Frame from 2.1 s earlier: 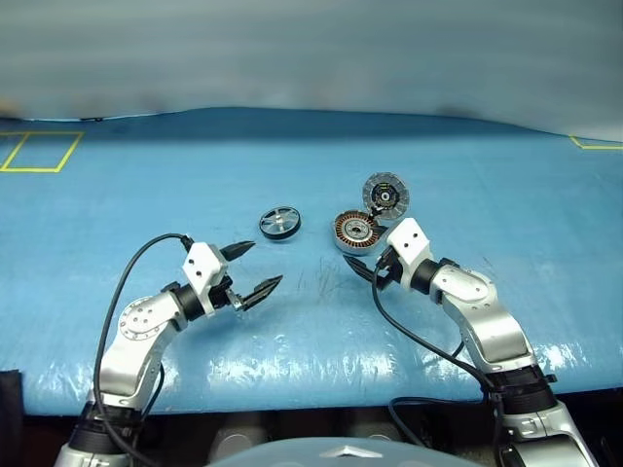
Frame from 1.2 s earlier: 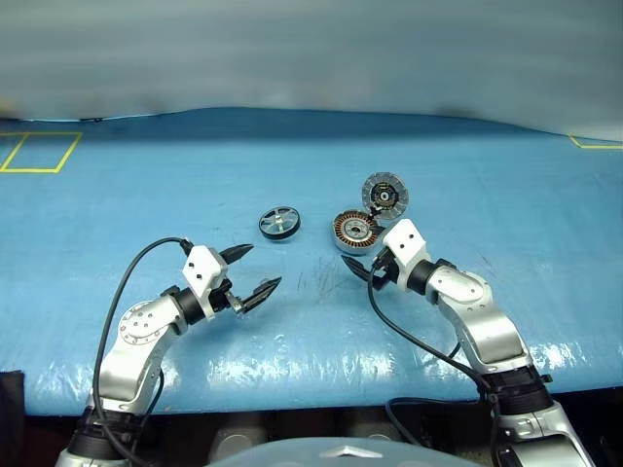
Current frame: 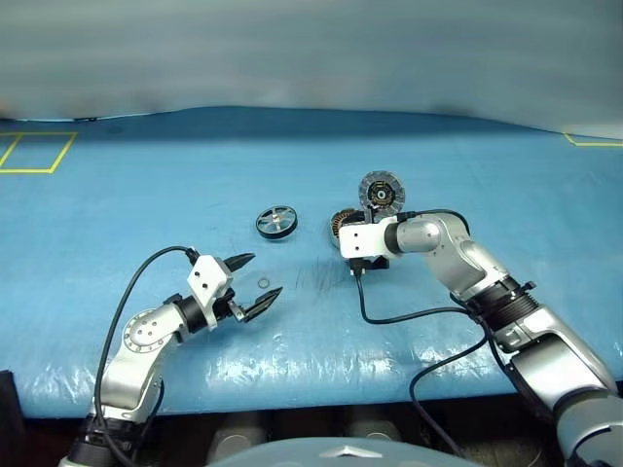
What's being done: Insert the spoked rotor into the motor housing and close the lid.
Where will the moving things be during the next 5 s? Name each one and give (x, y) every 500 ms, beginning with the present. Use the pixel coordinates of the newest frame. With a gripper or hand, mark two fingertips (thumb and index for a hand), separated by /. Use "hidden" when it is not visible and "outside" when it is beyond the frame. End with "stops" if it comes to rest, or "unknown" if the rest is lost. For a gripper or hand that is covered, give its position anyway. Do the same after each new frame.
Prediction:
motor housing with copper coils: (354, 233) (354, 233) (354, 233) (354, 233) (346, 239) (328, 263) (321, 275) (319, 286) (338, 279) (379, 274) (393, 278)
round lid with circuit board: (385, 196) (385, 196) (385, 196) (385, 196) (373, 200) (348, 222) (333, 231) (332, 238) (353, 233) (414, 246) (440, 254)
left gripper: (255, 255)/(283, 287) (253, 260)/(281, 292) (258, 266)/(285, 297) (256, 266)/(284, 297) (255, 267)/(284, 298) (253, 272)/(280, 303) (255, 272)/(281, 304) (258, 271)/(284, 304) stops
right gripper: (348, 255)/(343, 223) (356, 252)/(352, 221) (362, 251)/(355, 223) (364, 248)/(354, 225) (359, 248)/(348, 236) (347, 269)/(329, 262) (339, 283)/(321, 274) (342, 289)/(323, 278) (346, 301)/(334, 271) (348, 295)/(350, 259) (369, 294)/(370, 262)
human hand: outside outside outside outside outside outside (511, 319)/(504, 331) (401, 270)/(394, 285) (363, 256)/(361, 258) (479, 323)/(482, 330) outside

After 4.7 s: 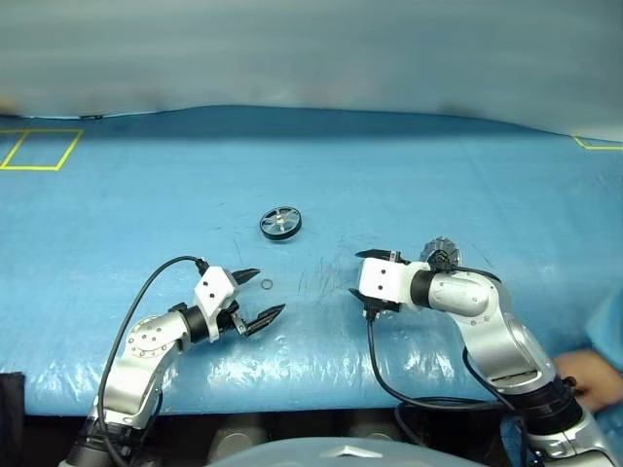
motor housing with copper coils: (393, 278) (393, 278) (393, 278) (393, 278) (344, 275) (315, 294) (313, 293) stops
round lid with circuit board: (440, 259) (440, 251) (440, 251) (440, 251) (367, 237) (329, 252) (325, 248) (322, 245) stops
left gripper: (261, 270)/(285, 305) (261, 271)/(286, 305) (261, 272)/(286, 305) (261, 272)/(286, 306) (254, 277)/(277, 309) (250, 280)/(274, 312) (253, 281)/(276, 314) (255, 282)/(278, 316) (256, 274)/(278, 308) (260, 267)/(279, 296) (264, 273)/(275, 289)
right gripper: (349, 289)/(354, 254) (383, 298)/(381, 268) (393, 298)/(389, 273) (401, 297)/(391, 276) (363, 288)/(344, 278) (335, 305)/(315, 295) (336, 306)/(327, 281) (338, 307)/(339, 266) (341, 310)/(354, 263) (347, 315)/(365, 271) (349, 317)/(367, 273)

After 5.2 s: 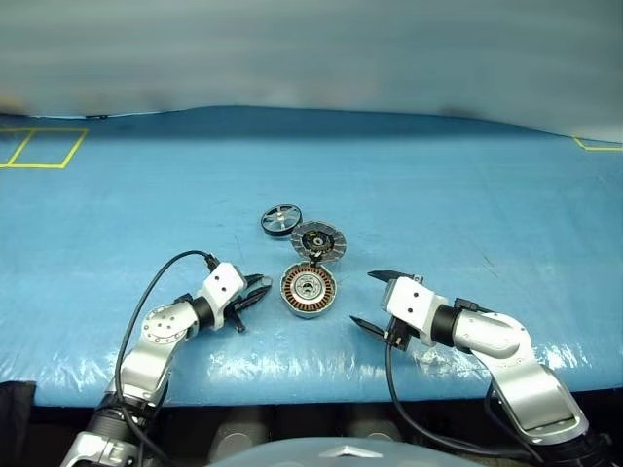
small metal washer: (267, 281) (274, 283) (288, 289) (302, 285) (310, 283) (305, 282) (298, 282) stops
left gripper: (264, 276)/(272, 286) (271, 277)/(278, 289) (286, 282)/(291, 297) (301, 278)/(306, 292) (310, 275)/(313, 290) (305, 275)/(308, 289) (297, 272)/(300, 290) (293, 266)/(300, 290) (278, 261)/(291, 287) (264, 272)/(277, 298) (266, 277)/(280, 303)
right gripper: (349, 316)/(367, 273) (354, 327)/(371, 285) (350, 333)/(368, 292) (346, 334)/(363, 293) (332, 332)/(350, 291) (311, 326)/(330, 285) (312, 326)/(332, 286) (314, 324)/(334, 285) (324, 317)/(343, 281) (350, 292)/(364, 269) (308, 287)/(312, 280)

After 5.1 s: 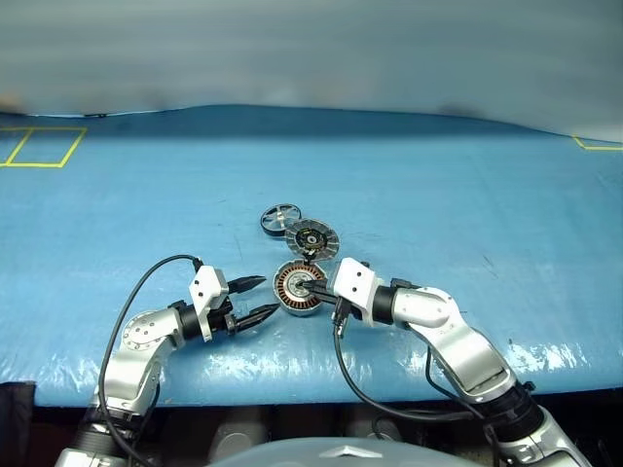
left gripper: (267, 278)/(280, 305) (267, 279)/(280, 306) (267, 281)/(281, 307) (267, 282)/(281, 308) (267, 283)/(281, 309) (267, 284)/(281, 309) (267, 284)/(281, 309) (266, 284)/(281, 310) (264, 285)/(280, 309) (251, 255)/(268, 278) (233, 211)/(249, 234)
right gripper: (300, 286)/(302, 282) (295, 285)/(297, 281) (294, 285)/(296, 281) (292, 284)/(294, 280) (296, 282)/(298, 278) (297, 283)/(299, 279) (298, 284)/(300, 280) (298, 279)/(300, 275) (296, 281)/(298, 277) (313, 284)/(315, 280) (338, 288)/(340, 284)

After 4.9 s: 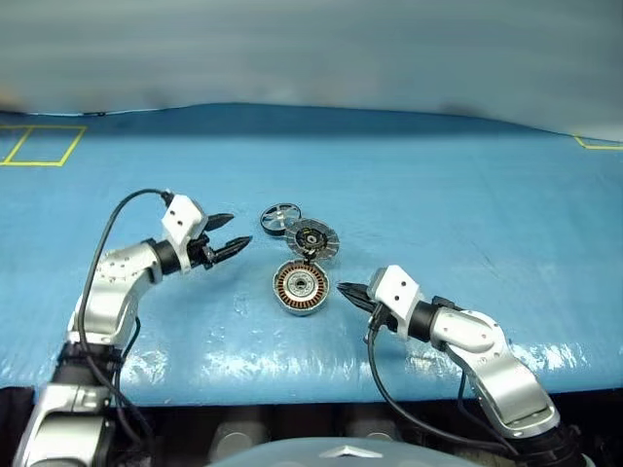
left gripper: (235, 216)/(253, 236) (231, 199)/(239, 223) (243, 195)/(245, 214) (265, 197)/(263, 215) (279, 200)/(276, 218) (280, 203)/(276, 221) (280, 206)/(276, 224) (282, 208)/(278, 225) (283, 206)/(279, 223) (287, 201)/(283, 218) (290, 210)/(286, 227)
right gripper: (337, 288)/(339, 284) (349, 290)/(351, 286) (361, 292)/(363, 288) (360, 291)/(362, 287) (360, 290)/(362, 286) (358, 291)/(360, 287) (357, 291)/(359, 288) (355, 292)/(357, 288) stops

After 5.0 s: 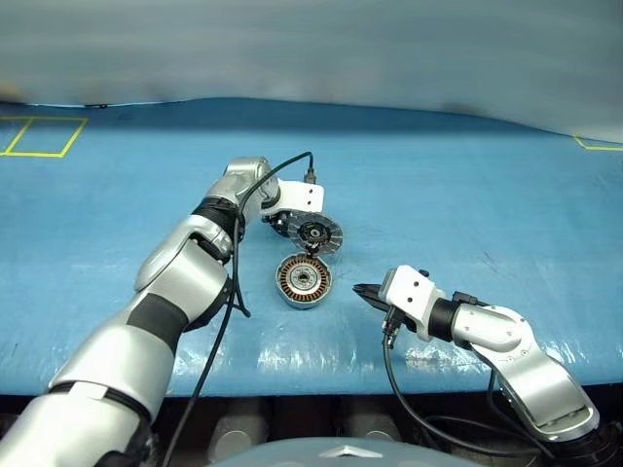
spoked rotor: (289, 217) (287, 215) (281, 214) (242, 239) (257, 264) (274, 269) (288, 257) (290, 264) (291, 263) (303, 274) (300, 277)
left gripper: (290, 210)/(286, 227) (288, 210)/(283, 226) (284, 205)/(279, 227) (244, 230)/(241, 256) (255, 252)/(251, 281) (272, 258)/(266, 286) (285, 246)/(278, 274) (288, 252)/(281, 279) (288, 250)/(281, 277) (285, 242)/(285, 275) (278, 238)/(278, 270)
right gripper: (352, 289)/(354, 285) (350, 286)/(352, 282) (356, 279)/(358, 275) (361, 279)/(363, 275) (342, 291)/(344, 286) (337, 299)/(339, 295) stops

